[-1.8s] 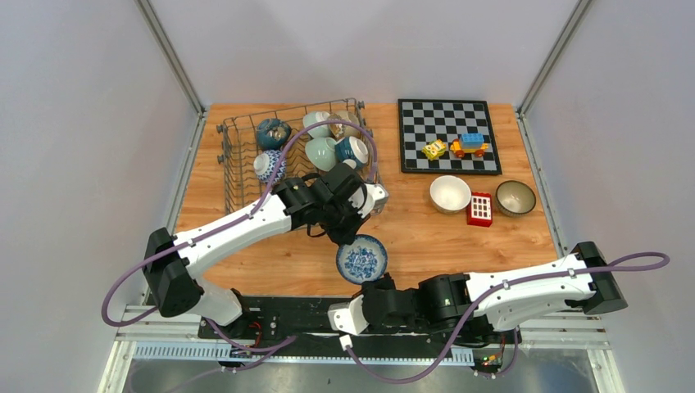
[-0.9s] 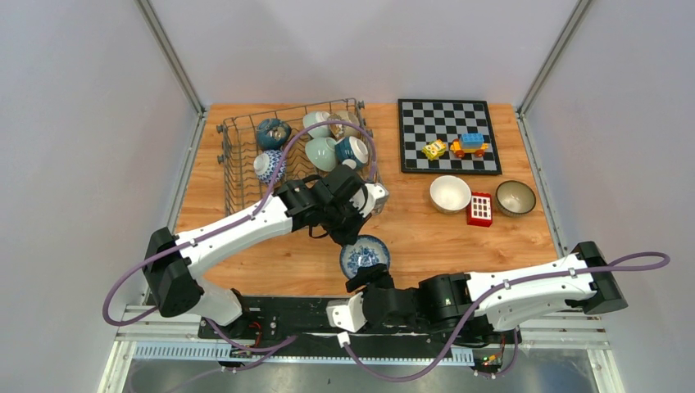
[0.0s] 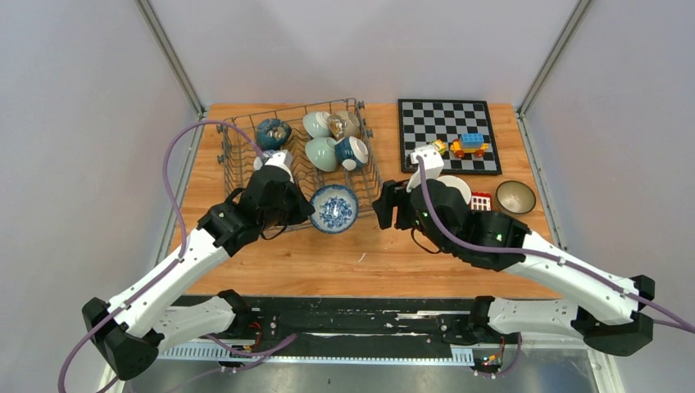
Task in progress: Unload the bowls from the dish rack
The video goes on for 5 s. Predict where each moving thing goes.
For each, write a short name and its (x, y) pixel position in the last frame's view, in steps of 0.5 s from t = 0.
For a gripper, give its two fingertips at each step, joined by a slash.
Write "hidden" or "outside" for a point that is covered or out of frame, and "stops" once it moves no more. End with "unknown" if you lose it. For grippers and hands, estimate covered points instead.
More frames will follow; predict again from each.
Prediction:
blue floral bowl: (333, 208) (326, 214) (323, 215) (324, 216) (330, 224) (332, 227) (331, 230) (311, 249) (291, 268) (287, 268) (283, 266)
robot's left gripper: (313, 208)/(313, 208) (306, 219)/(306, 219) (303, 219)/(304, 219) (303, 219)/(304, 219) (296, 215)/(312, 210) (309, 220)/(319, 218) (313, 228)/(313, 228) (279, 243)/(279, 243) (270, 273)/(270, 273) (267, 274)/(267, 274) (260, 278)/(268, 272)
robot's right gripper: (374, 203)/(399, 196) (349, 210)/(368, 208) (340, 211)/(354, 208) (344, 210)/(345, 210) (350, 217)/(350, 217) (352, 219)/(352, 219) (351, 222)/(351, 222) (348, 234)/(368, 226) (373, 258)/(390, 249) stops

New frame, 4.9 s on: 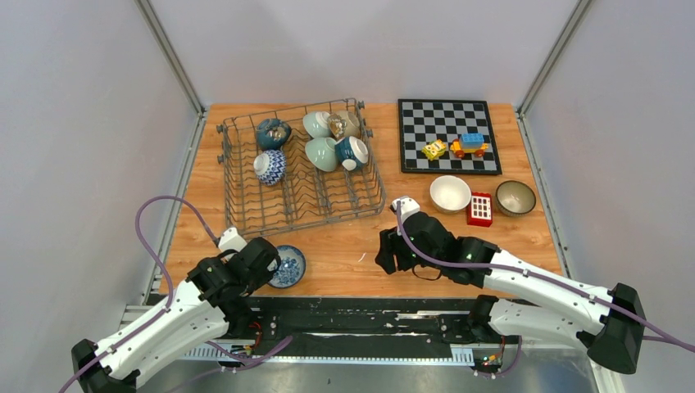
blue floral bowl: (283, 266) (283, 266) (283, 266) (282, 267) (278, 266) (273, 265) (269, 264) stops
robot's left gripper: (261, 277)/(267, 273) (252, 263)/(267, 254) (294, 234)/(315, 237) (326, 257)/(331, 258) (312, 265)/(314, 265) (296, 269)/(297, 269) (302, 256)/(307, 256) (285, 180)/(317, 179) (309, 169)/(329, 155) (314, 162)/(331, 147) (333, 164)/(344, 153)
robot's right gripper: (377, 258)/(393, 251) (377, 257)/(395, 248) (381, 250)/(400, 240) (387, 250)/(406, 242) (389, 249)/(407, 242) (389, 249)/(408, 242) (391, 248)/(410, 240) (387, 216)/(406, 204) (373, 169)/(393, 168) (365, 144)/(386, 147) (360, 139)/(376, 142)

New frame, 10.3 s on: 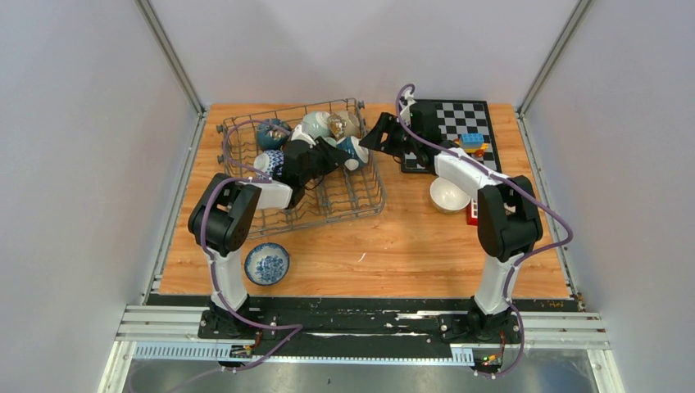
robot's left gripper: (343, 157)/(349, 154) (346, 157)/(350, 154) (347, 156)/(350, 153) (354, 149)/(354, 148) (356, 146)/(360, 144) (347, 148)/(356, 143) (350, 141)/(360, 137) (353, 140)/(363, 136) (347, 148)/(359, 143) (350, 148)/(360, 144) (357, 148)/(360, 147)
robot's right gripper: (361, 143)/(375, 148) (360, 145)/(374, 150) (359, 144)/(374, 149) (359, 145)/(374, 149) (359, 145)/(373, 149) (361, 145)/(376, 150) (365, 146)/(379, 150) (368, 142)/(383, 147) (372, 150)/(387, 153) (375, 170)/(391, 171) (381, 176)/(397, 176)

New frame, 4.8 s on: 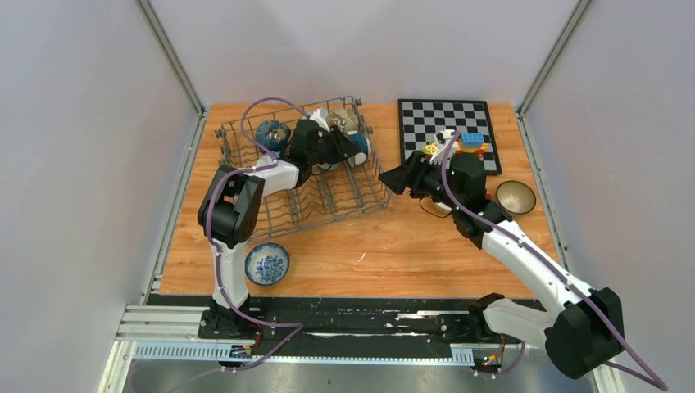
teal bowl with white interior: (355, 149) (355, 149) (354, 148) (354, 148) (354, 148) (351, 145) (345, 144) (339, 188) (347, 245) (353, 282) (361, 308)
robot's left gripper: (355, 152)/(360, 149) (358, 147)/(359, 147) (358, 145)/(359, 145) (357, 142)/(357, 142) (357, 144)/(357, 144) (354, 139)/(354, 138) (348, 135)/(348, 135) (344, 207)/(345, 208) (350, 269)/(350, 270) (340, 300)/(339, 301) (344, 327)/(344, 327)
robot's right gripper: (380, 175)/(395, 176) (382, 181)/(397, 181) (385, 186)/(400, 185) (386, 188)/(401, 187) (388, 188)/(404, 186) (391, 190)/(407, 188) (405, 178)/(425, 173) (425, 185)/(447, 176) (410, 212)/(429, 199) (383, 250)/(396, 230) (368, 269)/(377, 250)

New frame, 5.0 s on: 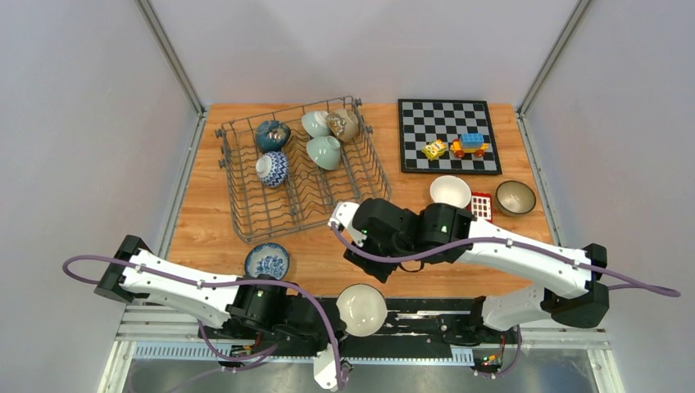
teal bowl with white interior: (362, 309) (361, 309) (362, 306) (365, 297) (369, 287) (385, 265) (401, 250) (393, 249) (392, 251) stops
robot's left gripper: (345, 327)/(344, 328) (345, 328)/(345, 329) (345, 326)/(344, 326) (347, 326)/(347, 327) (360, 298)/(345, 329) (349, 251)/(364, 288) (346, 225)/(380, 230) (355, 247)/(381, 250) (360, 243)/(378, 247) (368, 243)/(368, 243) (369, 245)/(370, 246)
robot's right gripper: (367, 271)/(376, 252) (370, 289)/(377, 272) (368, 292)/(372, 284) (373, 284)/(373, 284) (378, 273)/(378, 273) (411, 243)/(411, 243) (423, 242)/(423, 242) (415, 244)/(415, 244) (415, 247)/(415, 247) (410, 247)/(410, 247) (407, 245)/(419, 242)

